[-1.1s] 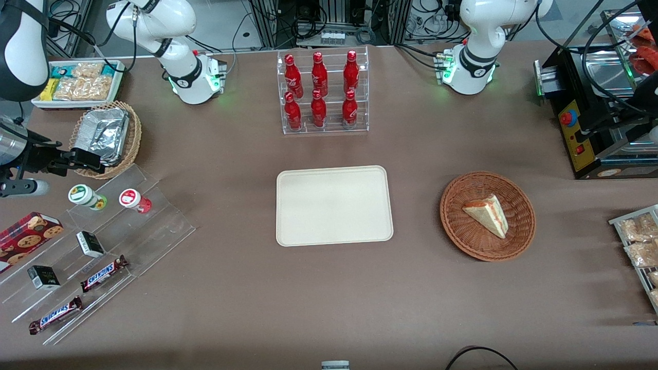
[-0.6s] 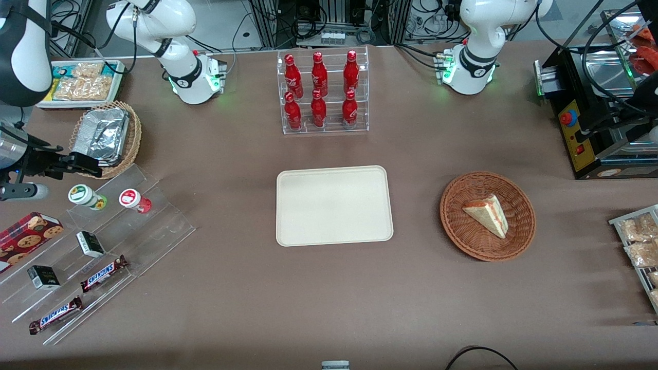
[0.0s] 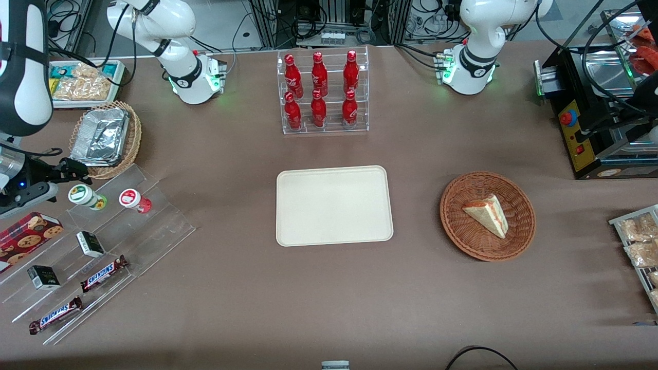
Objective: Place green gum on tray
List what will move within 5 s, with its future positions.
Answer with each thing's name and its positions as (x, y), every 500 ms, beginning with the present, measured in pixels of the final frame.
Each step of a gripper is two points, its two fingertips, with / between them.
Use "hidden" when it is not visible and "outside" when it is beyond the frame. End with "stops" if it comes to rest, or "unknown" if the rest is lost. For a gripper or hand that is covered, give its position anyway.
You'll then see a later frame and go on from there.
green gum bottle: (87, 196) (87, 196) (87, 196) (91, 198) (102, 202) (169, 197) hidden hidden hidden hidden hidden
gripper: (57, 199)/(89, 183) (60, 207)/(88, 185) (68, 205)/(93, 186) (76, 203)/(92, 191) (87, 207)/(105, 195) (152, 201)/(170, 192) (226, 194)/(245, 188) (283, 195)/(301, 193) (313, 198)/(330, 197) (322, 197)/(339, 196) (327, 195)/(343, 194)

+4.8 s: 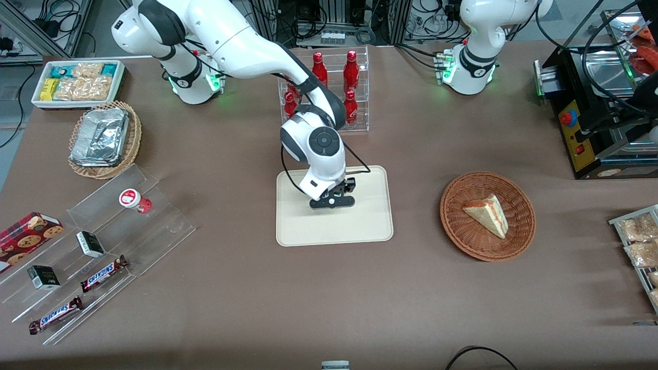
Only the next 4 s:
gripper: (326, 195)/(342, 194) (322, 199)/(347, 196) (322, 200)/(348, 196) (318, 196)/(346, 192) (287, 189)/(318, 185) (253, 197)/(284, 192) (182, 207)/(215, 206) (118, 210)/(151, 208) (83, 182)/(118, 180)

